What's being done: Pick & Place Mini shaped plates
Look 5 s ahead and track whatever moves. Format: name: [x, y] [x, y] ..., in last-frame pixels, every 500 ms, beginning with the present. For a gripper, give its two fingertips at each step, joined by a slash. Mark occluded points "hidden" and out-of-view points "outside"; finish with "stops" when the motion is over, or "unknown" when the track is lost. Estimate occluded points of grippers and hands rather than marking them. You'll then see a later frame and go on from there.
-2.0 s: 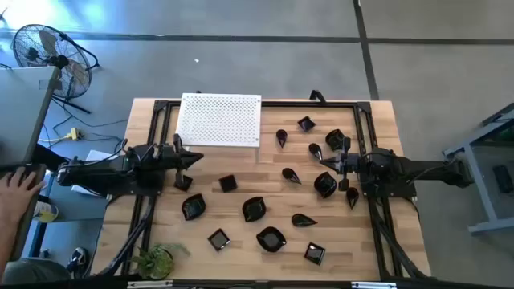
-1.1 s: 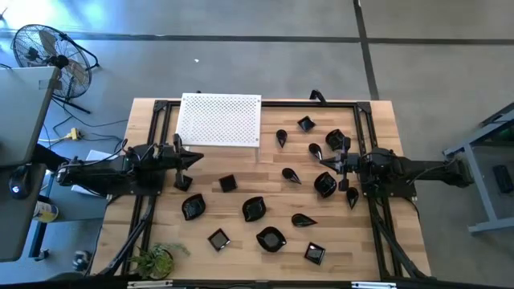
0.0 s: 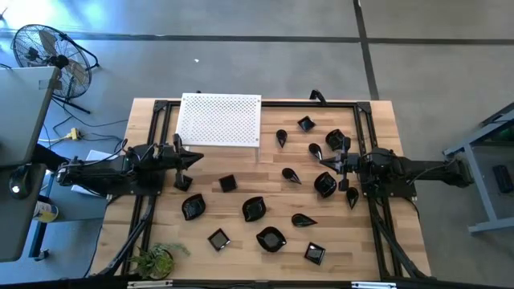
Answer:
black square mini plate: [306, 124] [306, 124] [306, 124] [306, 124] [306, 124] [306, 124] [306, 124] [306, 124] [302, 121] [284, 108] [267, 101]
robot's right gripper: [319, 162]/[319, 162] [321, 150]/[321, 150] [333, 142]/[333, 142] [326, 127]/[326, 127] [316, 124]/[317, 123] [311, 122]/[314, 121] [309, 119]/[312, 117] [310, 122]/[311, 121] [310, 120]/[310, 120] [307, 106]/[307, 106] [273, 94]/[273, 94]

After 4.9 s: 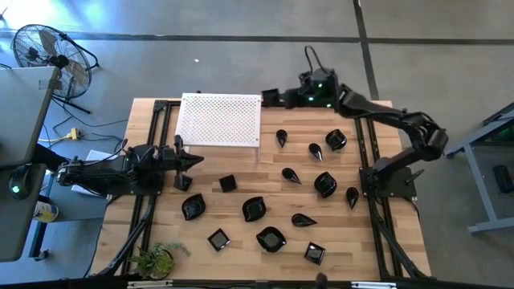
black square mini plate: [270, 98] [256, 111] [243, 110] [243, 115] [243, 121] stops
robot's left gripper: [204, 160]/[204, 160] [204, 157]/[204, 157] [204, 157]/[204, 157] [204, 157]/[204, 157] [204, 157]/[204, 157] [204, 157]/[204, 157] [204, 158]/[204, 158] [204, 163]/[204, 163] [204, 163]/[204, 163] [207, 167]/[207, 167] [196, 180]/[197, 182]
robot's right gripper: [277, 95]/[277, 95] [263, 111]/[263, 111] [250, 109]/[250, 109] [251, 117]/[251, 117] [250, 120]/[250, 120] [249, 112]/[254, 111] [264, 117]/[264, 117] [264, 123]/[264, 123] [278, 127]/[278, 127] [285, 127]/[285, 127] [284, 129]/[284, 129]

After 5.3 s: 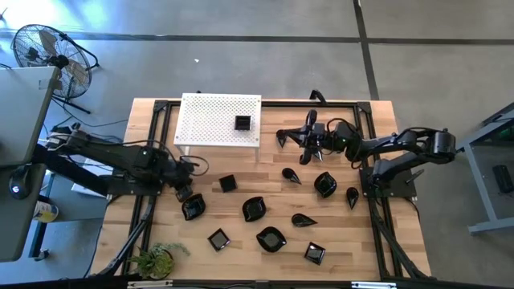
black leaf-shaped mini bowl: [194, 207] [194, 207] [194, 208] [199, 198] [210, 144] [213, 122] stops
robot's left gripper: [188, 186]/[190, 191] [190, 194]/[193, 199] [194, 199]/[195, 202] [200, 192]/[200, 192] [205, 132]/[205, 132] [207, 113]/[207, 113] [206, 113]/[206, 113] [208, 115]/[208, 115] [207, 115]/[209, 115] [208, 105]/[210, 106] [211, 112]/[212, 113]

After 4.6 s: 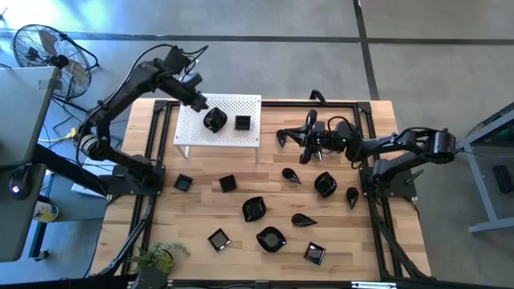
black teardrop mini plate: [291, 175] [291, 175] [291, 175] [291, 175] [291, 175] [291, 175] [291, 175] [291, 175] [281, 179] [276, 181] [275, 181]
robot's left gripper: [206, 106]/[208, 108] [214, 119]/[215, 119] [225, 163]/[225, 163] [232, 172]/[232, 172] stops
robot's right gripper: [284, 131]/[284, 131] [284, 131]/[284, 131] [283, 133]/[283, 133] [290, 154]/[290, 154] [299, 163]/[301, 161] [299, 168]/[302, 164] [299, 178]/[302, 174] [296, 182]/[297, 180] [284, 179]/[284, 179] [282, 179]/[284, 177] [278, 180]/[279, 179]

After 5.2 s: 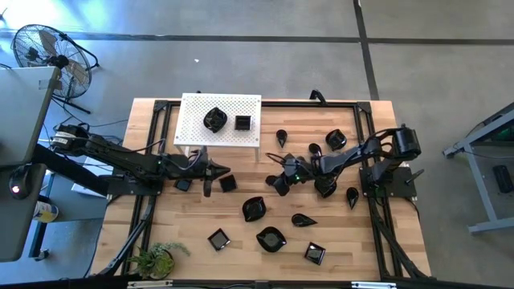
black teardrop mini plate: [275, 181] [268, 165] [256, 148] [245, 146] [245, 146] [245, 144] [243, 146] [236, 143] [221, 138] [202, 134] [191, 126]
robot's left gripper: [231, 171]/[231, 171] [230, 164]/[230, 165] [230, 151]/[233, 156] [234, 145]/[238, 150] [236, 146]/[239, 151] [236, 147]/[239, 152] [236, 147]/[238, 150] [236, 147]/[236, 147] [223, 137]/[223, 137] [186, 125]/[186, 125] [182, 117]/[182, 117]
robot's right gripper: [277, 178]/[277, 178] [270, 160]/[270, 160] [258, 140]/[258, 140] [250, 142]/[250, 142] [249, 142]/[249, 142] [249, 139]/[249, 139] [247, 142]/[247, 142] [248, 144]/[251, 141] [251, 149]/[256, 144] [247, 154]/[248, 153] [245, 158]/[245, 158]

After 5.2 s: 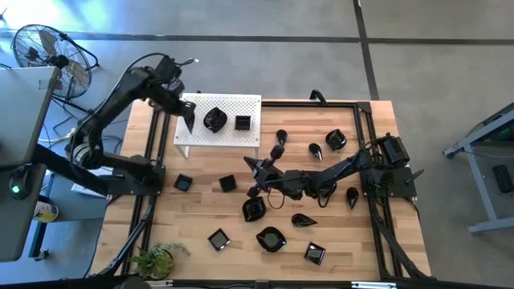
robot's left gripper: [185, 115]/[185, 115] [187, 119]/[187, 119] [184, 112]/[187, 113] [193, 103]/[194, 104] [204, 125]/[204, 125] [205, 132]/[205, 133] stops
robot's right gripper: [245, 158]/[245, 158] [243, 160]/[243, 160] [243, 161]/[243, 161] [244, 160]/[244, 160] [255, 147]/[255, 147] [297, 137]/[299, 136] [292, 134]/[297, 132] [286, 137]/[289, 136] [287, 136]/[289, 135] [283, 136]/[284, 136] [282, 137]/[283, 137]

